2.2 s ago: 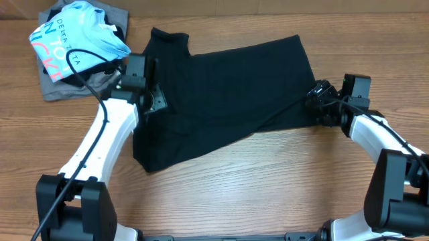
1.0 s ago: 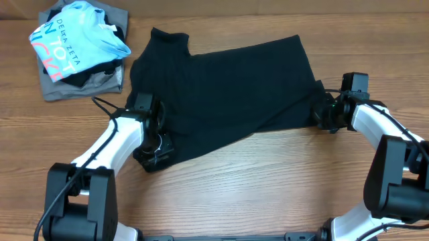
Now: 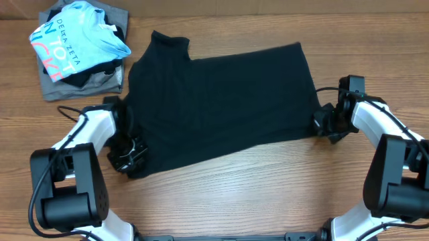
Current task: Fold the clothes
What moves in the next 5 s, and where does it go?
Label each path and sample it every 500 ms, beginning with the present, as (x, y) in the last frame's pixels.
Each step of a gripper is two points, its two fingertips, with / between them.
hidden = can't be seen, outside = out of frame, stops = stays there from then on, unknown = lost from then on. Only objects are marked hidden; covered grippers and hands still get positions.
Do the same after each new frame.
robot's left gripper: (140, 168)/(140, 168) (122, 165)/(122, 165) (122, 155)/(149, 135) (153, 150)/(181, 131) (162, 149)/(177, 137) (165, 150)/(175, 142) (170, 148)/(171, 147) (169, 150)/(171, 149) (159, 157)/(180, 142) (162, 154)/(178, 142) (166, 153)/(176, 145)
robot's right gripper: (315, 131)/(315, 131) (335, 145)/(335, 145) (318, 110)/(338, 136) (313, 108)/(333, 133) stops

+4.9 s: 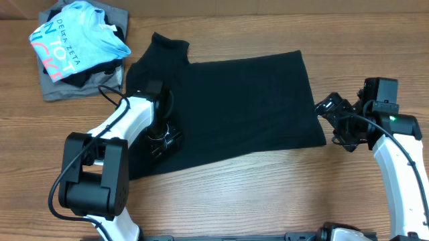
black t-shirt: (209, 110) (209, 110) (209, 110) (209, 110) (209, 110) (209, 110) (209, 110) (210, 112) (214, 126) stops
robot's left gripper: (164, 154)/(177, 144) (170, 150)/(172, 148) (171, 144)/(171, 144) (171, 123)/(172, 123) (155, 124)/(182, 111) (152, 135)/(172, 128) (164, 167)/(164, 167) (163, 169)/(163, 169) (156, 190)/(157, 190) (147, 170)/(165, 159) (157, 84)/(188, 76)
robot's right gripper: (314, 108)/(335, 133) (314, 108)/(335, 133) (315, 108)/(336, 132) (315, 108)/(337, 132) (315, 108)/(337, 132) (306, 118)/(312, 124) (304, 130)/(306, 132) (308, 141)/(308, 141) (320, 174)/(320, 174) (327, 134)/(342, 155) (328, 54)/(352, 74)

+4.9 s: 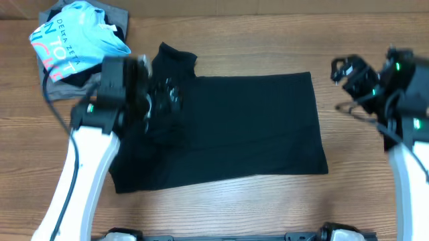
black t-shirt: (214, 126) (214, 126) (214, 126) (214, 126) (215, 126) (215, 124) (216, 123) (216, 126) (215, 141) (213, 152) (211, 157)
robot's left gripper: (151, 99)/(183, 89) (172, 61)/(201, 58) (179, 66)/(203, 66) (186, 62)/(194, 63) (185, 63)/(196, 63) (187, 64)/(192, 64) (187, 62)/(187, 62) (176, 65)/(177, 65) (164, 105)/(164, 105) (152, 144)/(152, 144) (136, 177)/(156, 177)
robot's right gripper: (332, 60)/(356, 81) (308, 62)/(331, 78) (290, 74)/(316, 83) (296, 73)/(312, 78) (297, 75)/(312, 79) (305, 76)/(306, 76) (308, 79)/(308, 79) (319, 81)/(319, 81) (323, 109)/(323, 109) (313, 132)/(313, 132) (307, 134)/(317, 140)

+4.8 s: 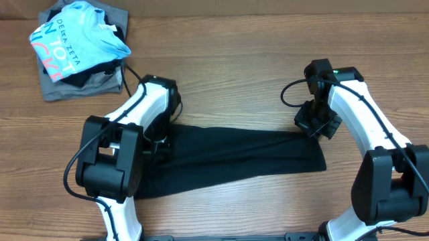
black t-shirt: (211, 157) (210, 157) (207, 158) (207, 158) (205, 158) (203, 158) stops
robot's left gripper: (147, 167)/(149, 167) (134, 176)/(160, 175) (135, 142)/(170, 133) (125, 144)/(155, 135) (131, 142)/(139, 140) (120, 153)/(123, 152) (94, 163)/(126, 151) (101, 150)/(121, 141) (122, 154)/(122, 154) (113, 162)/(115, 161) (100, 158)/(105, 154)
robot's right gripper: (311, 136)/(311, 136) (299, 131)/(330, 147) (298, 128)/(329, 142) (299, 129)/(329, 143) (298, 129)/(329, 143) (298, 129)/(329, 143) (298, 128)/(329, 142) (298, 128)/(329, 142) (298, 128)/(329, 143) (298, 129)/(329, 144) (295, 127)/(325, 141)

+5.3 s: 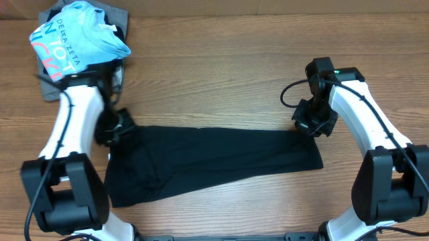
black t-shirt: (200, 159) (200, 159) (198, 160) (190, 161) (190, 161) (191, 161) (195, 161) (206, 160) (206, 161) (195, 164) (190, 165)
robot's left gripper: (125, 145)/(129, 143) (152, 166)/(155, 164) (148, 173)/(152, 170) (125, 170)/(130, 166) (108, 140)/(135, 122) (123, 136)/(154, 120) stops
robot's right gripper: (301, 131)/(306, 134) (298, 154)/(300, 155) (310, 151)/(310, 152) (325, 152)/(325, 152) (303, 135)/(327, 155) (287, 145)/(309, 163) (289, 160)/(290, 160) (319, 149)/(320, 150) (288, 144)/(289, 144) (254, 156)/(255, 156) (235, 160)/(236, 160)

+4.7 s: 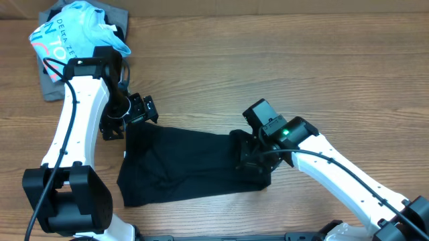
robot's left gripper: (124, 137)/(156, 122) (124, 137)/(156, 122) (124, 137)/(156, 123) (124, 137)/(156, 123) (124, 138)/(155, 123) (123, 134)/(154, 120) (107, 140)/(140, 126) (123, 160)/(152, 146) (123, 166)/(151, 151) (134, 174)/(160, 159) (150, 170)/(150, 170)
robot's right gripper: (242, 160)/(243, 160) (229, 162)/(230, 162) (214, 163)/(222, 164) (207, 166)/(228, 169) (207, 169)/(212, 170) (207, 171)/(234, 177) (256, 134)/(290, 143) (261, 131)/(295, 139) (257, 133)/(291, 139) stops

